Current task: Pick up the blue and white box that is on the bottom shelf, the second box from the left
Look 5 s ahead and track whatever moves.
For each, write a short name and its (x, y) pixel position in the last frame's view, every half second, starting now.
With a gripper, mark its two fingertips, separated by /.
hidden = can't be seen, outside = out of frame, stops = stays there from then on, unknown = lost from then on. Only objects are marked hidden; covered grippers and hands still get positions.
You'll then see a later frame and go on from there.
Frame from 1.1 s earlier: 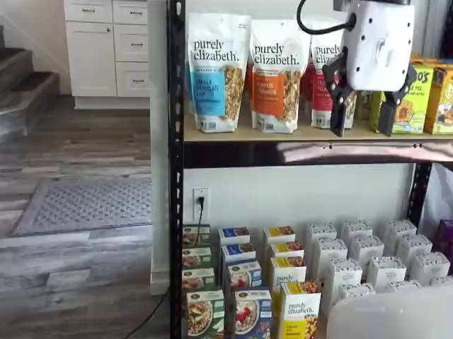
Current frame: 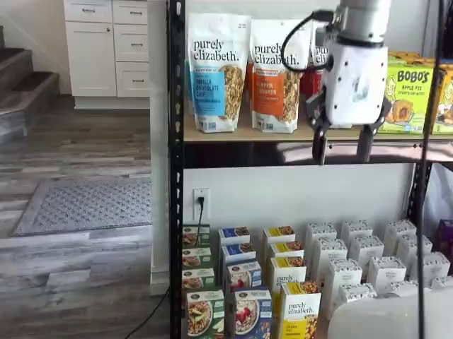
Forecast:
white gripper with black fingers: (320, 165)/(363, 162) (304, 196)/(345, 194) (291, 223)/(330, 222) (278, 239)/(315, 239) (269, 254)/(305, 254) (262, 270)/(297, 269) (255, 285)/(289, 284) (251, 297)/(284, 295) (251, 300)/(282, 297) (249, 300)/(279, 298) (247, 302)/(277, 299)

